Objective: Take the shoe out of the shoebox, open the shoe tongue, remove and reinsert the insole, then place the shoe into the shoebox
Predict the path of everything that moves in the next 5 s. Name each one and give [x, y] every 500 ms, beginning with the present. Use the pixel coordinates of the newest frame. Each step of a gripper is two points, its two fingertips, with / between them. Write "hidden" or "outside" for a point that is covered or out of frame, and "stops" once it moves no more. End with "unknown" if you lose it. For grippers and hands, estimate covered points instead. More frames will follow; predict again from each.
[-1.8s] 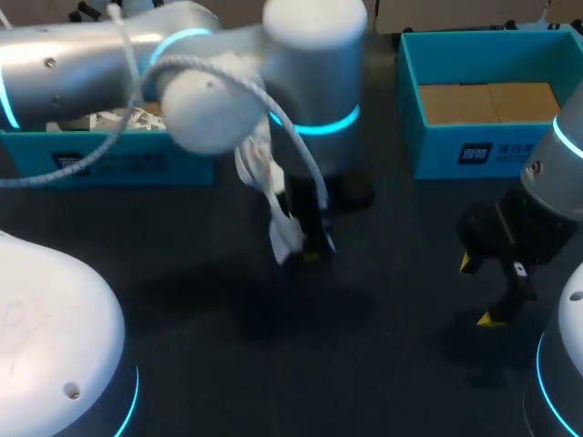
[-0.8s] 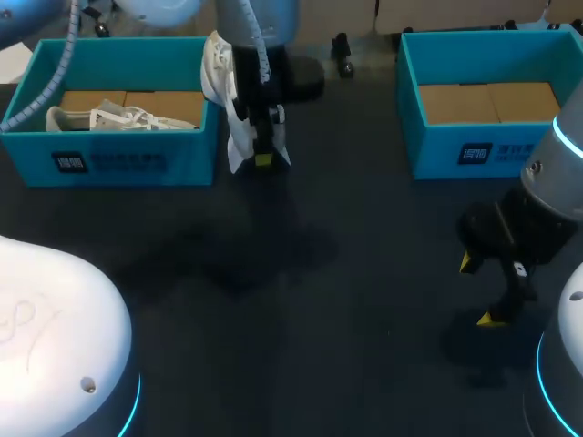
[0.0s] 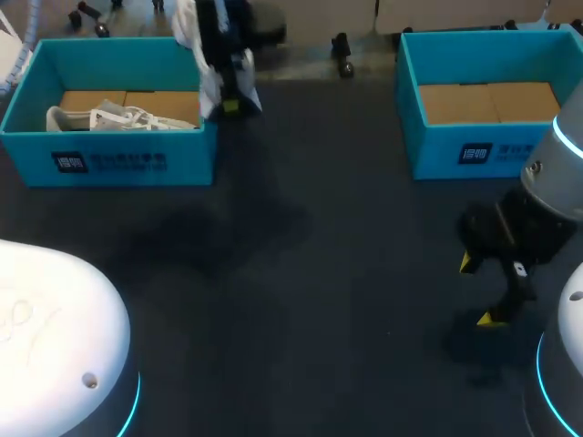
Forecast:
beige and white sneaker: [216, 51] [155, 18] [133, 7] [117, 4] [98, 4] [87, 3] [90, 6] [98, 13] [101, 23] [99, 36] [97, 49]
robot's left gripper: [228, 99]/[230, 106] [160, 45]/[161, 51] [127, 20]/[127, 25] [118, 14]/[118, 19] [86, 20]/[84, 25] [55, 13]/[49, 17] [54, 17]/[47, 21] [40, 27]/[30, 29] [35, 24]/[25, 25] [28, 32]/[19, 32] [26, 49]/[18, 47]

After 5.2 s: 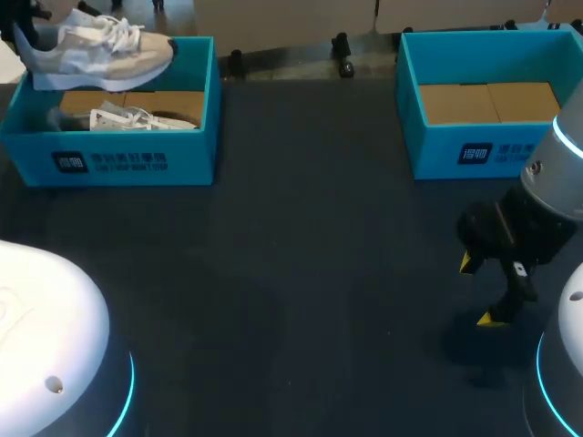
beige and white sneaker: [97, 54] [101, 55] [103, 43] [103, 46] [107, 57] [115, 62] [122, 67] [129, 75] [134, 82] [136, 87] [137, 88]
robot's left gripper: [27, 53]/[19, 52] [33, 54]/[24, 53] [37, 43]/[28, 41] [36, 45]/[28, 43] [40, 57]/[31, 55] [50, 56]/[42, 55] [57, 64]/[49, 63] [65, 72]/[57, 70] [71, 82]/[63, 80] [76, 87]/[68, 85] [77, 91]/[70, 89]

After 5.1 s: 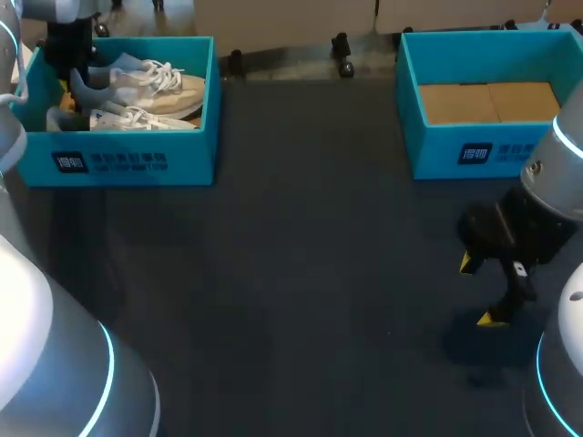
robot's left gripper: [77, 92]/[70, 90] [74, 94]/[67, 92] [82, 90]/[64, 86] [85, 76]/[46, 70] [71, 65]/[31, 60] [46, 65]/[2, 60] [35, 71]/outside [40, 86]/outside [59, 103]/[15, 100] [67, 115]/[25, 113] [73, 122]/[31, 121]

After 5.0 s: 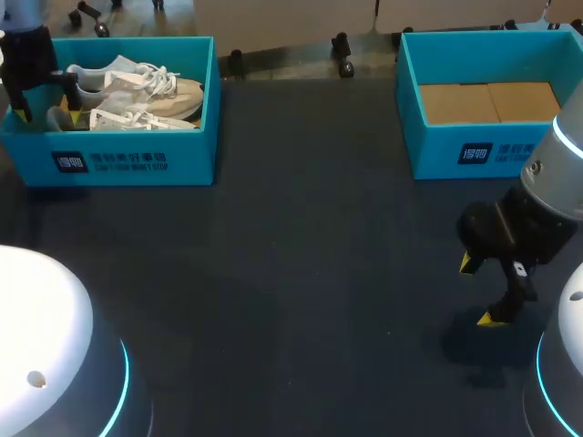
white sneaker with black logo: [122, 132] [122, 132] [122, 132] [123, 132] [124, 132] [125, 128] [118, 117] [110, 99] [97, 87] [82, 80] [67, 73]
robot's left gripper: [73, 122]/[31, 121] [77, 128]/[35, 127] [79, 135]/[39, 135] [79, 140]/[46, 139] [62, 142]/[51, 142] [60, 141]/[52, 141] [52, 128]/[44, 128] [40, 108]/[32, 107] [23, 76]/[14, 76] outside outside

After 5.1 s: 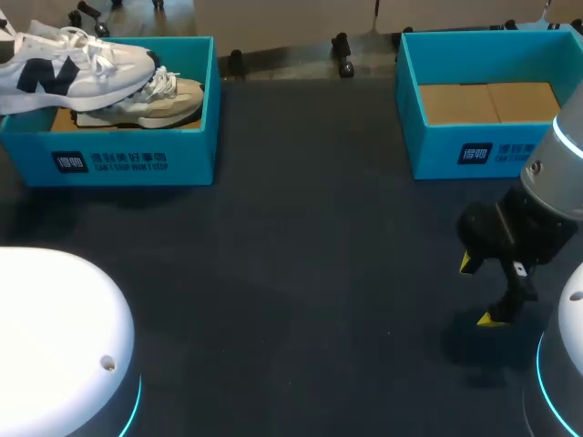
white sneaker with black logo: [64, 72] [56, 94] [74, 150] [102, 198] [131, 226] [158, 252] [218, 290] [256, 306] [281, 307] [305, 309] [320, 314]
robot's left gripper: outside outside outside [11, 210]/outside [33, 223]/[22, 221] [64, 249]/[54, 247] [124, 288]/[114, 286] [171, 294]/[161, 293] [184, 293]/[174, 292] [214, 309]/[205, 308] [233, 312]/[224, 311]

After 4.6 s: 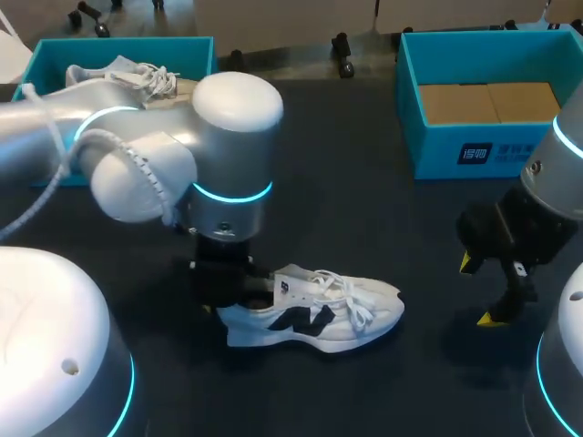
white sneaker with black logo: [310, 310] [322, 315] stops
robot's left gripper: [219, 309]/[210, 308] [235, 312]/[226, 310] [239, 311]/[230, 310] [253, 310]/[228, 306] [264, 301]/[212, 296] [234, 278]/[178, 283] [181, 259]/[127, 283] [175, 253]/[127, 287] [177, 253]/[140, 294] [178, 269]/[151, 312] [172, 277]/[152, 319]

